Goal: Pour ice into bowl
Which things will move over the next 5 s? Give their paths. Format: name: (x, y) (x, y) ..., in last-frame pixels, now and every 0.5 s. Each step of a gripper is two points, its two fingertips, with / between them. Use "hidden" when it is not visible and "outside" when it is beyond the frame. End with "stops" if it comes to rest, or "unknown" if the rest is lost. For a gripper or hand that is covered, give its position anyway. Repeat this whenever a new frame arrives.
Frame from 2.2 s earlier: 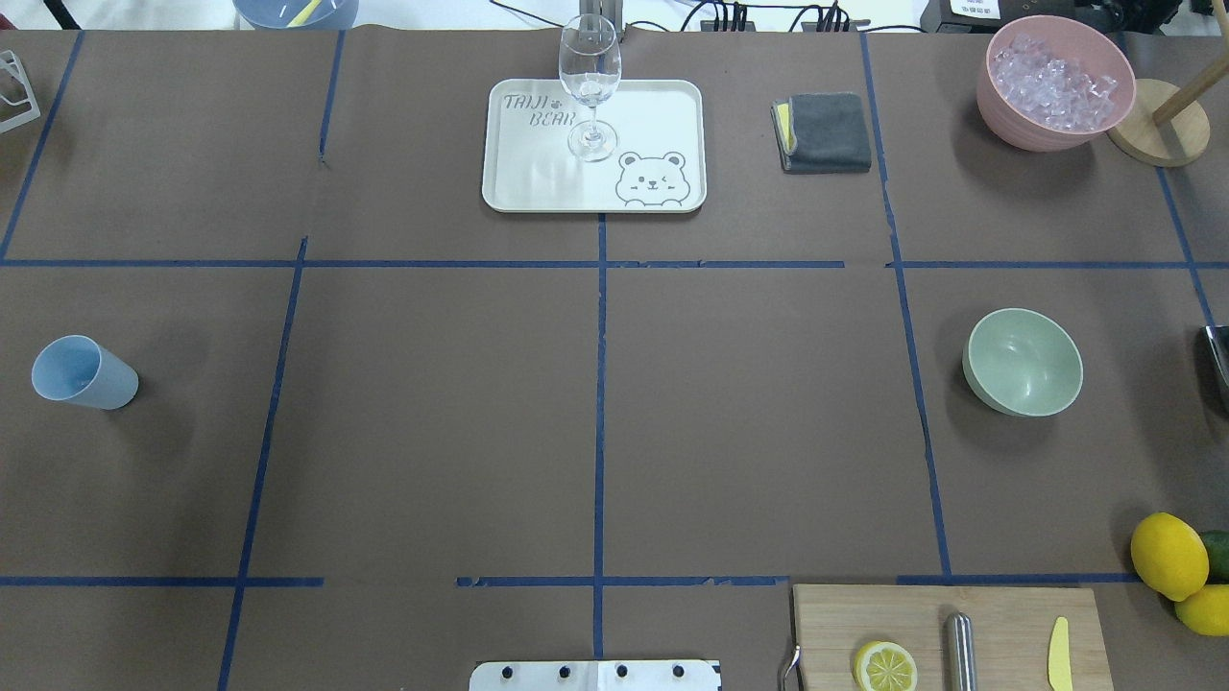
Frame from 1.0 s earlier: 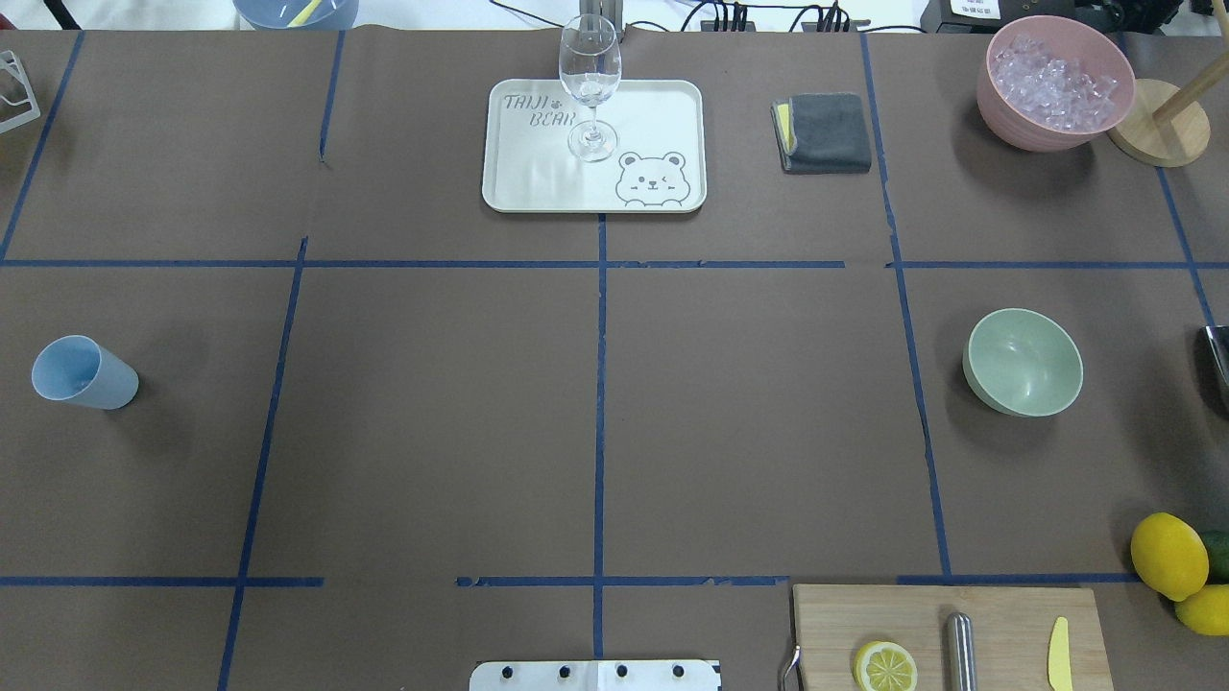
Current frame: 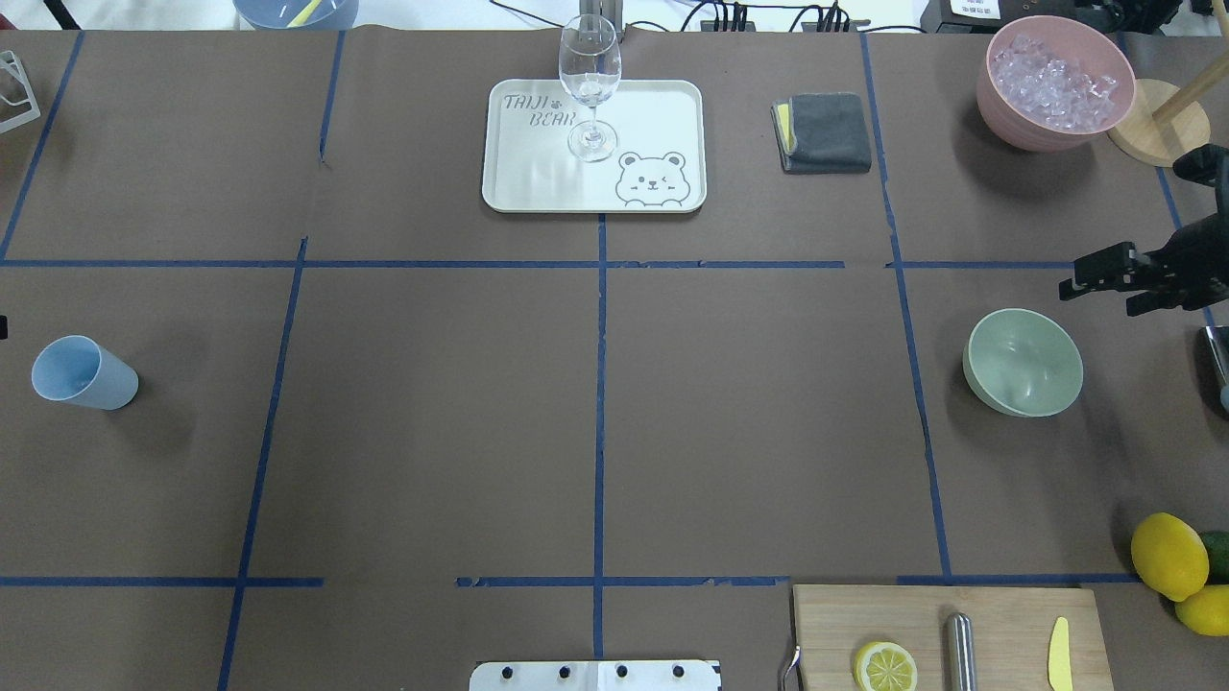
green bowl: (1022, 363) (1022, 363) (1019, 362) (1012, 368) (958, 352) (838, 327) (692, 316) (601, 348) (544, 362) (486, 377) (457, 384)
robot's left gripper: outside/(6, 328) outside/(19, 332) outside/(23, 337) outside/(64, 353) outside/(25, 390) outside/(8, 399) outside/(49, 432) (31, 424)/(104, 420) (31, 402)/(106, 398) (52, 401)/(126, 397) (73, 401)/(145, 398)
robot's right gripper: (1062, 295)/(1125, 308) (1037, 350)/(1100, 359) (1039, 374)/(1081, 380) (1053, 380)/(1056, 380) (1011, 368)/(1014, 369) (886, 348)/(889, 349) (738, 340)/(741, 342) (655, 373)/(659, 374) (588, 400)/(591, 402) (535, 406)/(538, 407) (509, 402)/(512, 403)

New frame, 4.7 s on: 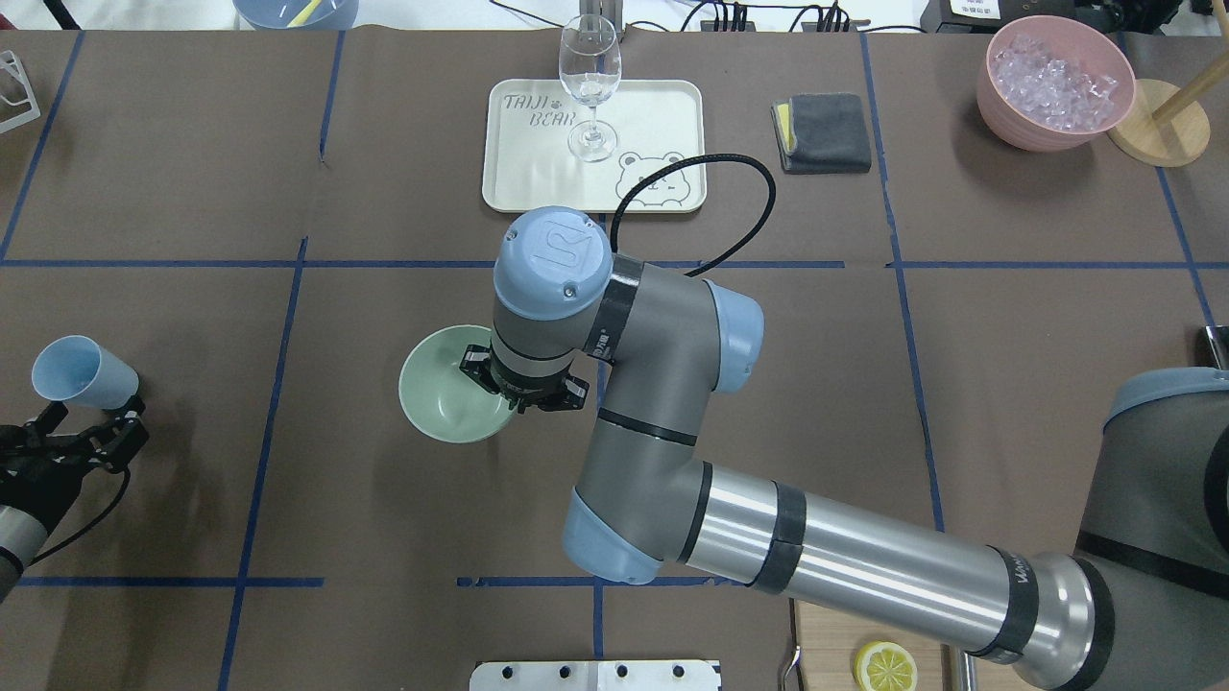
light blue cup: (85, 374) (85, 374) (84, 374) (83, 372) (77, 362) (58, 312) (159, 300) (262, 288) (335, 302) (343, 317) (347, 328)
robot's left gripper: (66, 402)/(139, 399) (67, 395)/(140, 392) (50, 375)/(125, 371) (63, 375)/(136, 372) (71, 358)/(127, 357) (57, 304)/(115, 312) (187, 270)/(245, 283) (281, 264)/(338, 280) (320, 299)/(378, 314) (314, 303)/(373, 321) (316, 303)/(364, 329)
robot's right gripper: (517, 404)/(520, 405) (508, 403)/(512, 404) (505, 409)/(509, 410) (477, 400)/(509, 411) (454, 369)/(526, 396) (542, 346)/(618, 376) (645, 341)/(721, 369) (686, 336)/(762, 361) stops

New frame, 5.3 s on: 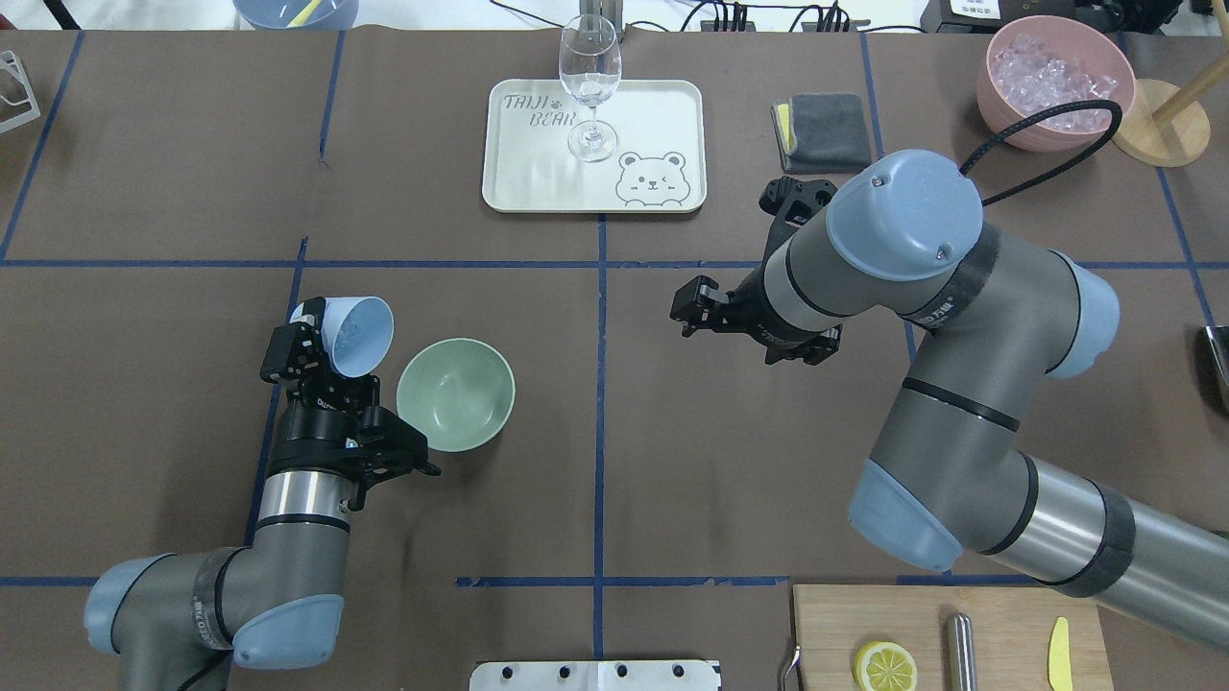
light blue cup: (348, 334) (345, 333) (344, 328) (340, 322) (338, 319) (338, 317) (350, 318) (369, 326) (377, 338) (307, 321) (230, 302)
small batch of ice cubes: hidden hidden hidden (388, 353) (412, 369) (448, 394) (459, 401) stops
robot's left gripper: (320, 300)/(356, 330) (330, 296)/(349, 328) (336, 292)/(342, 322) (337, 287)/(332, 316) (339, 285)/(328, 313) (340, 284)/(329, 312) (340, 271)/(335, 303) (365, 286)/(369, 328) (356, 299)/(382, 348) (278, 294)/(325, 340) (196, 287)/(255, 326)
robot's right gripper: (688, 330)/(763, 355) (688, 329)/(764, 354) (687, 328)/(763, 353) (688, 327)/(763, 352) (686, 325)/(762, 351) (686, 325)/(762, 351) (686, 325)/(762, 351) (685, 326)/(761, 352) (642, 340)/(718, 365) (544, 344)/(619, 369) (478, 367)/(550, 391)

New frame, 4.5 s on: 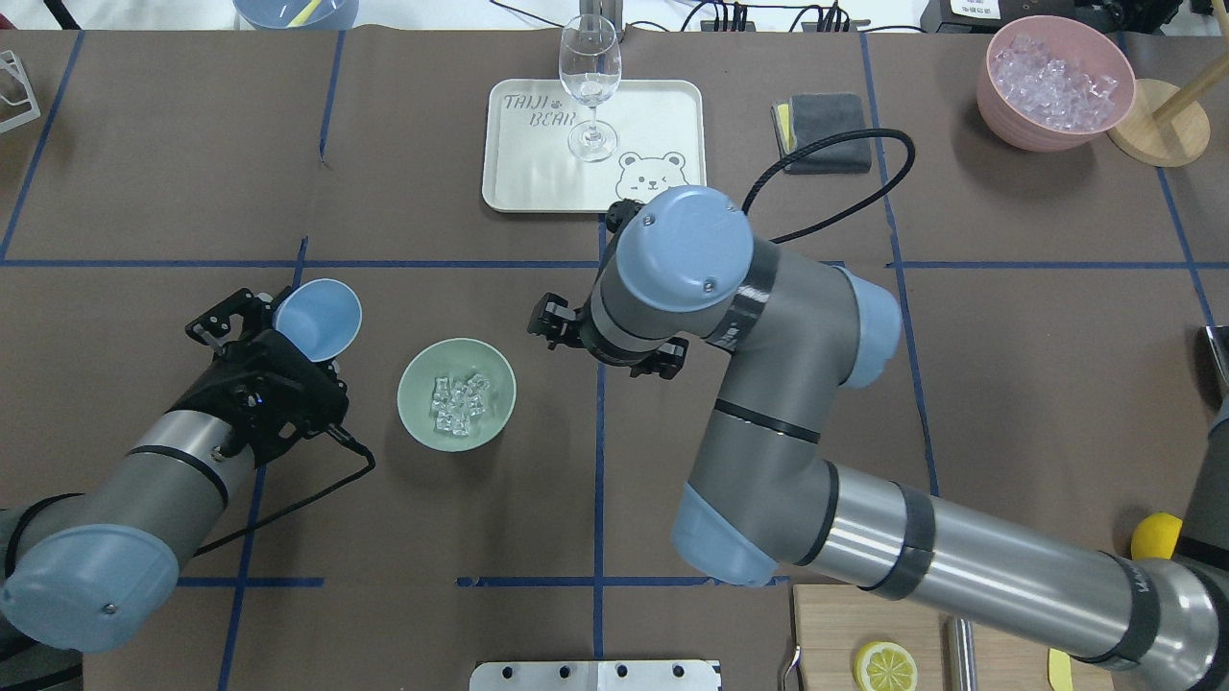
green bowl: (455, 395) (455, 395) (455, 395) (451, 396) (443, 394) (517, 358) (592, 322) (661, 300) (708, 305) (756, 312) (820, 319)
light blue cup: (313, 322) (236, 304) (162, 287) (140, 300) (98, 318) (96, 332) (95, 346) (96, 356) (97, 359) (97, 367) (98, 376)
small batch of ice cubes: (459, 401) (458, 404) (457, 407) (454, 410) (447, 411) (518, 378) (588, 344) (654, 322) (700, 327) (748, 334) (811, 340)
robot's left gripper: (286, 294)/(332, 340) (204, 288)/(262, 327) (131, 272)/(194, 308) (122, 296)/(185, 323) (86, 314)/(148, 335) (61, 314)/(121, 321) (74, 332)/(129, 334) (91, 351)/(146, 353) (92, 355)/(147, 358) (87, 360)/(143, 363) (82, 372)/(155, 377)
robot's right gripper: (553, 343)/(628, 368) (479, 364)/(551, 389) (475, 394)/(540, 413) (487, 408)/(521, 418) (489, 410)/(492, 411) (528, 355)/(532, 356) (637, 329)/(641, 330) (726, 323)/(730, 324) (757, 320)/(761, 321) (814, 330)/(818, 331) (873, 331)/(877, 331)

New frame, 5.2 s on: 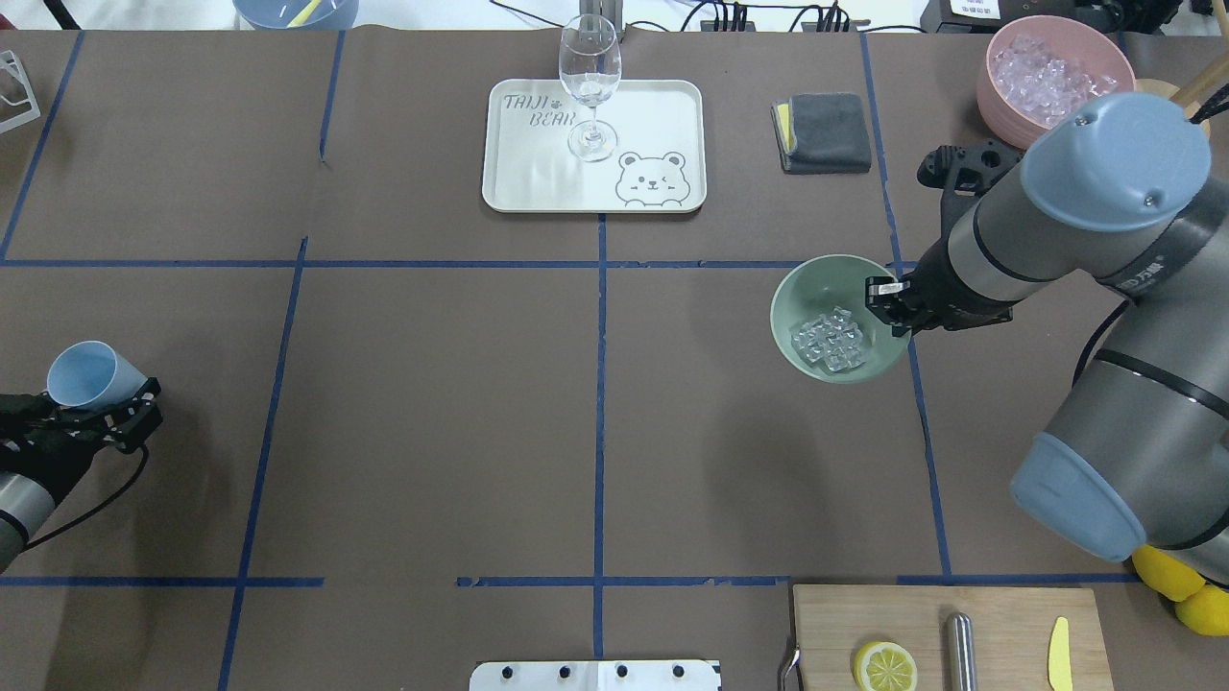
green bowl: (839, 319) (880, 324) (919, 342) (963, 365) (1020, 379) (1070, 381) (1087, 382) stops
small batch of ice cubes: (830, 340) (871, 345) (904, 360) (942, 380) (996, 393) (1044, 393) (1066, 392) stops
robot's left gripper: (84, 375)/(157, 381) (55, 386)/(130, 394) (30, 400)/(106, 415) (6, 347)/(83, 378) outside/(67, 321) outside/(50, 307) outside/(52, 295) outside/(0, 291) outside outside outside
robot's right gripper: (894, 329)/(898, 330) (938, 331)/(942, 331) (964, 341)/(968, 341) (1015, 373)/(1019, 373) (1100, 380)/(1104, 380) (1127, 380)/(1139, 380) (1121, 351)/(1187, 346) outside outside outside outside

